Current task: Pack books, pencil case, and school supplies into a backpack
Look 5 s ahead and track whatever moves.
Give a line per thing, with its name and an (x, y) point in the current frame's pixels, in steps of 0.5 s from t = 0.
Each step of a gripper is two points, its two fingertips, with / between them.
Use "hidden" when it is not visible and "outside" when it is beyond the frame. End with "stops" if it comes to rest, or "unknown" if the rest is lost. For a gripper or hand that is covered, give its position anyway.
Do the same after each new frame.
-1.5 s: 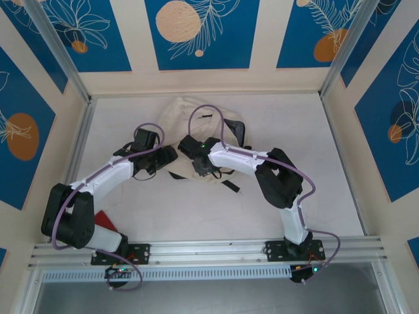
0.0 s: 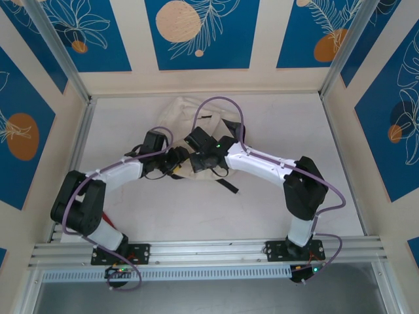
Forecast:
beige backpack: (200, 139) (200, 138) (200, 138) (200, 138) (195, 140) (190, 141) stops
robot's left gripper: (182, 164)/(191, 156) (184, 163)/(188, 159) (184, 159)/(184, 159) (182, 158)/(182, 158) (161, 153)/(166, 150) (164, 167)/(172, 158) (175, 170)/(183, 159) (179, 173)/(184, 167) (180, 171)/(180, 171) (175, 168)/(175, 167) (172, 165)/(172, 165)
robot's right gripper: (202, 156)/(203, 156) (206, 159)/(207, 159) (219, 158)/(219, 157) (233, 155)/(233, 155) (205, 155)/(205, 155) (185, 153)/(185, 153) (191, 162)/(192, 162) (200, 170)/(200, 170) (203, 170)/(204, 170) (211, 163)/(212, 163) (215, 158)/(216, 158)

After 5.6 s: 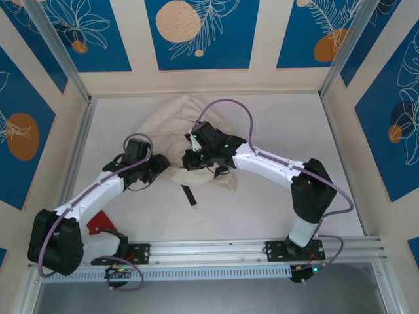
robot's left gripper: (160, 170)/(167, 163) (170, 174)/(177, 163) (173, 172)/(173, 172) (163, 174)/(163, 174) (158, 169)/(158, 169) (158, 166)/(158, 166) stops
robot's right gripper: (187, 159)/(187, 159) (181, 159)/(181, 159) (189, 162)/(191, 162) (211, 144)/(224, 149) (197, 138)/(209, 144) (203, 126)/(204, 126) (209, 140)/(220, 145) (195, 144)/(208, 151) (194, 141)/(200, 146) (209, 134)/(212, 137) (194, 159)/(201, 160)

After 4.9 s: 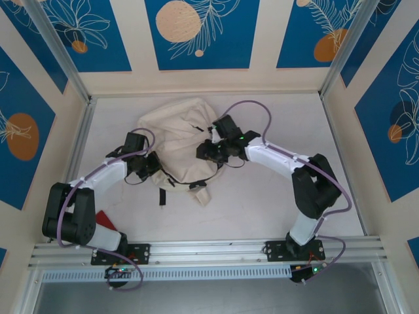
robot's left gripper: (160, 166)/(160, 166) (164, 166)/(164, 166) (169, 166)/(169, 166) (168, 166)/(169, 166) (169, 166)/(169, 166) (169, 166)/(169, 166) (171, 167)/(171, 167) (168, 166)/(168, 166) stops
robot's right gripper: (201, 152)/(207, 154) (214, 164)/(220, 165) (207, 151)/(217, 152) (182, 182)/(189, 181) (179, 176)/(187, 174) (184, 170)/(187, 169) (192, 174)/(193, 173) (206, 178)/(207, 177) (193, 180)/(202, 177) (185, 174)/(198, 172) (183, 179)/(194, 177)

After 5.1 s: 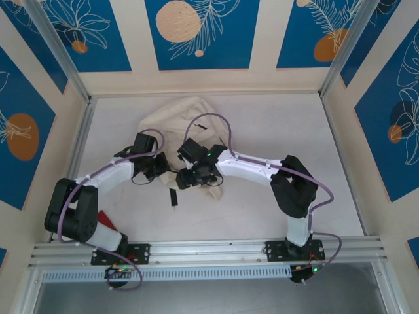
robot's right gripper: (184, 180)/(196, 176) (184, 177)/(193, 174) (191, 177)/(192, 176) (206, 177)/(206, 177) (189, 180)/(195, 178) (182, 177)/(189, 173) (183, 171)/(190, 167) (185, 171)/(187, 169) (189, 170)/(189, 169) (193, 170)/(194, 169) (197, 168)/(198, 168)

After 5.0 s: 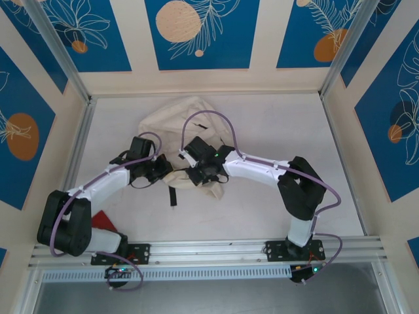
beige backpack: (186, 144) (186, 144) (179, 144) (171, 145) (166, 145) stops
robot's left gripper: (172, 169)/(172, 169) (168, 169)/(168, 169) (154, 163)/(154, 163) (126, 167)/(137, 158) (137, 173)/(146, 161) (143, 169)/(144, 169) (143, 172)/(144, 172) (144, 172)/(144, 172) (145, 174)/(145, 174) stops
robot's right gripper: (197, 168)/(197, 168) (216, 167)/(217, 167) (219, 165)/(219, 164) (168, 168)/(169, 168) (161, 172)/(161, 172) (174, 177)/(175, 177) (187, 166)/(188, 166) (184, 171)/(184, 171) (182, 179)/(182, 178) (194, 172)/(194, 172) (195, 149)/(210, 148)

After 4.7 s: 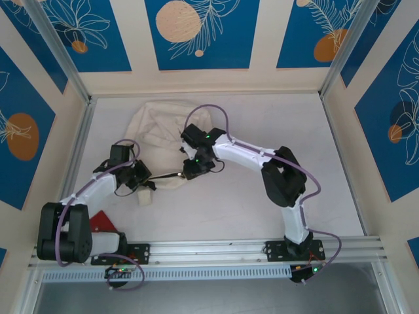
beige backpack: (168, 145) (167, 145) (170, 145) (183, 142) (194, 138) stops
robot's left gripper: (149, 174)/(149, 174) (147, 174)/(148, 174) (149, 174)/(149, 174) (163, 165)/(164, 164) (158, 164)/(168, 158) (171, 176)/(182, 167) (179, 176)/(184, 171) (178, 175)/(185, 169) (179, 176)/(185, 170) (182, 172)/(182, 172) (182, 172)/(182, 172)
robot's right gripper: (192, 173)/(199, 170) (199, 137)/(216, 138) (206, 130)/(211, 131) (235, 136)/(236, 136) (240, 132)/(250, 139) (220, 156)/(230, 162) (208, 160)/(216, 166) (209, 165)/(216, 170) (215, 168)/(216, 168) (218, 172)/(218, 173) (206, 168)/(217, 169)

